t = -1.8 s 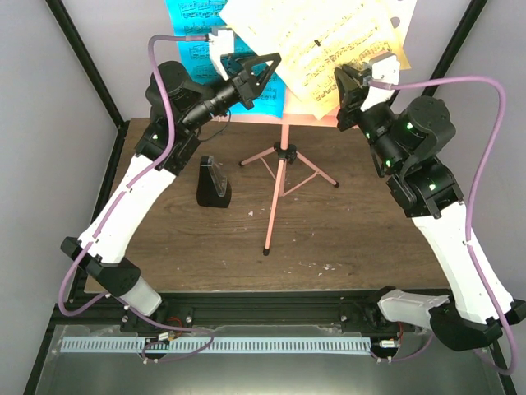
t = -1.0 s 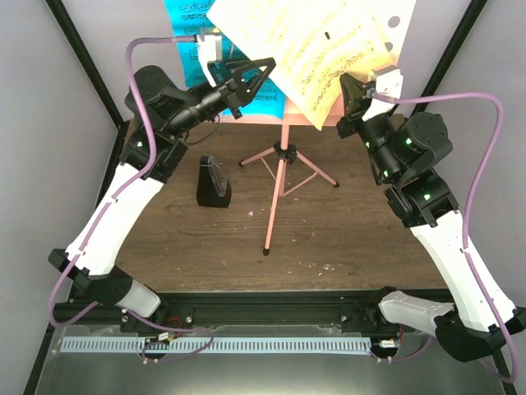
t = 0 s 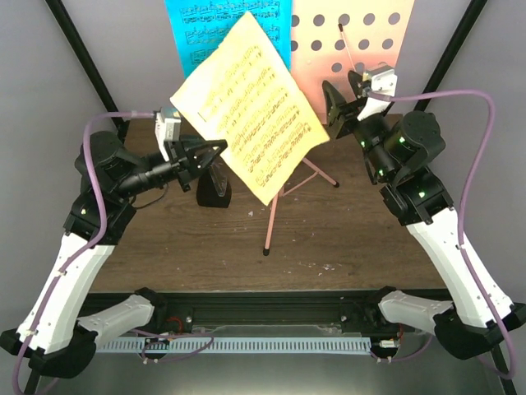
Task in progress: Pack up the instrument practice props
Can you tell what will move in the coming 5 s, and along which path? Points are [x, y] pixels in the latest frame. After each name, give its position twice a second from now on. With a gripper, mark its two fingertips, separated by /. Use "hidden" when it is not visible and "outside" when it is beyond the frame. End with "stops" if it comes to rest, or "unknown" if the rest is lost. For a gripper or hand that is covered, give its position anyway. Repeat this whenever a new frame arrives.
yellow sheet music: [250, 109] [259, 175] [269, 201] [277, 212] [299, 206] [344, 203] [359, 217] [364, 214] [361, 214] stops
robot's left gripper: [226, 143]/[226, 143] [237, 195]/[237, 195] [242, 223]/[242, 223] [246, 223]/[246, 223] [230, 191]/[242, 214] [183, 180]/[209, 188] [168, 179]/[197, 186] [163, 179]/[192, 185] [156, 179]/[187, 183] [153, 179]/[184, 181] [159, 148]/[185, 154]
robot's right gripper: [326, 82]/[351, 73] [321, 136]/[357, 115] [291, 203]/[307, 185] [298, 212]/[301, 200] [303, 196]/[303, 196] [357, 199]/[357, 199] [374, 217]/[374, 217] [379, 216]/[381, 218] [385, 194]/[407, 215] [320, 196]/[340, 201] [244, 215]/[262, 197]

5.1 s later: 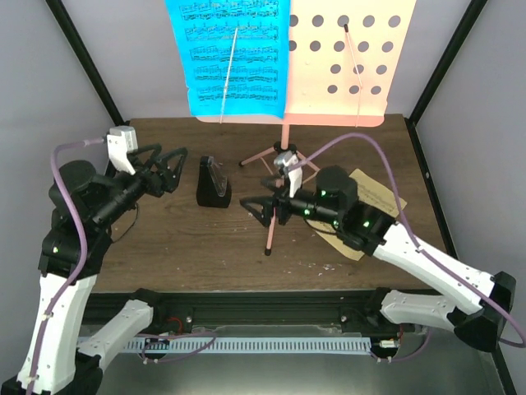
blue sheet music: [232, 54] [232, 54] [232, 54] [232, 54] [231, 54] [231, 54] [230, 54] [231, 56] [230, 55] [231, 55] [245, 55]
robot's left gripper: [161, 145]/[187, 150] [172, 132]/[189, 133] [196, 93]/[208, 95] [215, 75]/[225, 77] [228, 71]/[235, 72] [229, 69]/[236, 70] [229, 71]/[236, 72] [234, 70]/[240, 71] [242, 72]/[244, 73] [245, 76]/[246, 76] [245, 77]/[245, 78]
robot's right gripper: [241, 201]/[260, 181] [254, 123]/[286, 110] [289, 81]/[312, 78] [275, 65]/[292, 61] [269, 59]/[280, 57] [268, 59]/[277, 57] [270, 58]/[278, 56] [272, 56]/[277, 55] [276, 55]/[277, 55] [282, 54]/[282, 54] [289, 58]/[289, 58]

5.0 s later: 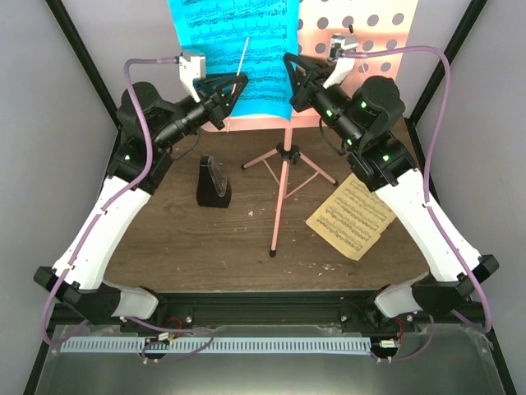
blue sheet music: [238, 55] [351, 52] [377, 75] [292, 139] [276, 213] [342, 180] [353, 198] [351, 210] [350, 216] stops
robot's left gripper: [245, 77]/[245, 78] [242, 74]/[244, 75] [233, 79]/[250, 87] [187, 124]/[210, 137] [176, 173]/[204, 179] [170, 178]/[200, 183] [165, 187]/[196, 192] [164, 186]/[195, 191] [165, 180]/[198, 186] [159, 155]/[191, 158] [151, 163]/[184, 165]
robot's right gripper: [288, 55]/[288, 55] [374, 75]/[374, 75] [402, 102]/[402, 102] [327, 157]/[327, 157] [306, 207]/[306, 207] [371, 188]/[371, 188] [368, 213]/[368, 213] [368, 223]/[369, 227] [377, 182]/[390, 204] [297, 181]/[310, 183] [289, 164]/[299, 162]

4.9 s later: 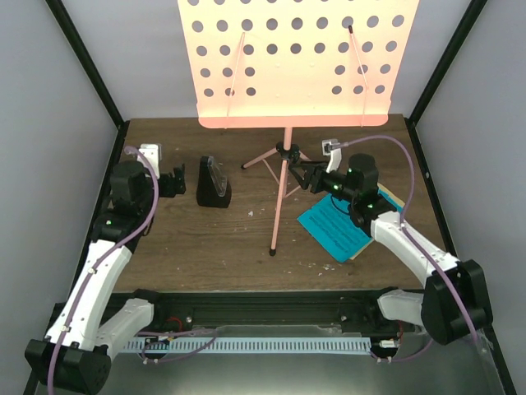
robot's right gripper: [289, 166]/[300, 164] [293, 160]/[299, 158] [294, 158]/[297, 157] [297, 159]/[299, 156] [294, 160]/[303, 145] [293, 188]/[319, 166] [305, 163]/[321, 166] [308, 146]/[306, 165] [295, 147]/[294, 155] [298, 147]/[296, 157] [303, 148]/[302, 155]

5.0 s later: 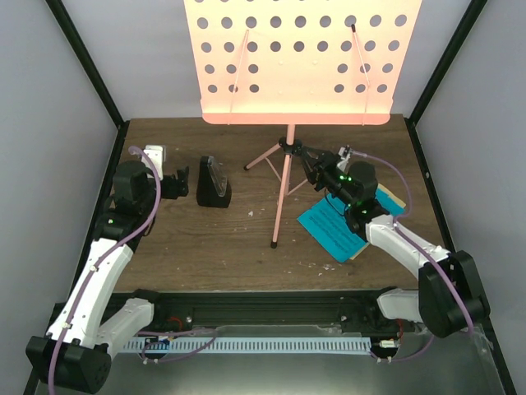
robot's right gripper: [303, 148]/[301, 155] [302, 150]/[302, 154] [301, 147]/[301, 151] [298, 148]/[299, 149] [301, 153]/[303, 151] [298, 152]/[301, 148] [300, 175]/[327, 155] [306, 166]/[319, 174] [304, 144]/[303, 159] [303, 151]/[303, 153] [308, 149]/[308, 155]

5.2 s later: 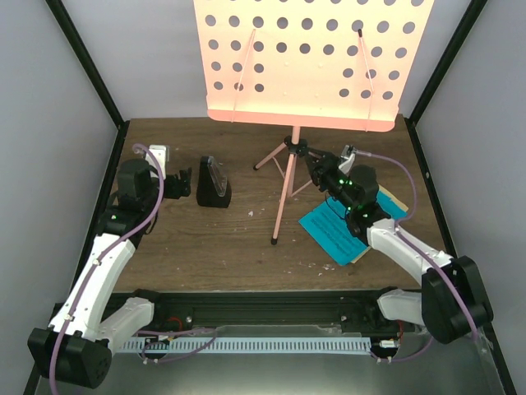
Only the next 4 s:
robot's left gripper: [160, 166]/[191, 169] [160, 166]/[191, 169] [160, 166]/[191, 169] [156, 166]/[186, 169] [212, 174]/[230, 179] [271, 187]/[282, 193] [281, 184]/[290, 190] [280, 184]/[287, 188] [282, 185]/[285, 187]
robot's right gripper: [306, 149]/[307, 155] [305, 148]/[306, 150] [300, 155]/[309, 149] [323, 169]/[348, 157] [332, 133]/[336, 127] [300, 128]/[297, 120] [298, 124]/[295, 118] [294, 122]/[290, 117] [290, 121]/[286, 117]

